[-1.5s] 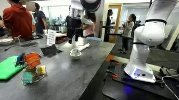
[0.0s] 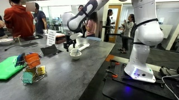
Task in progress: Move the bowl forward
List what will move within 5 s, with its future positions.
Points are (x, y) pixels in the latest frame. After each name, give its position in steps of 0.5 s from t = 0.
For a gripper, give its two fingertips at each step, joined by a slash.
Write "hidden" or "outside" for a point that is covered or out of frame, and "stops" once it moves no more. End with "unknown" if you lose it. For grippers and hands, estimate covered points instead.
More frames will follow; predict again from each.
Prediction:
white bowl: (76, 55) (76, 55) (76, 55) (76, 55) (76, 55) (77, 54) (83, 56) (87, 57) (89, 59) stops
blue-handled utensil: (77, 52) (77, 52) (77, 52) (77, 52) (77, 52) (78, 52) (82, 56) (89, 56) (92, 56) (90, 57) (89, 57)
gripper: (74, 48)/(68, 51) (75, 54)/(69, 57) (75, 53)/(68, 57) (74, 54)/(69, 57) (72, 56)/(71, 56) (72, 57)/(71, 57) (78, 58)/(77, 59) (83, 59)/(82, 60) (84, 60)/(84, 60) (86, 59)/(82, 61) (87, 50)/(79, 54)

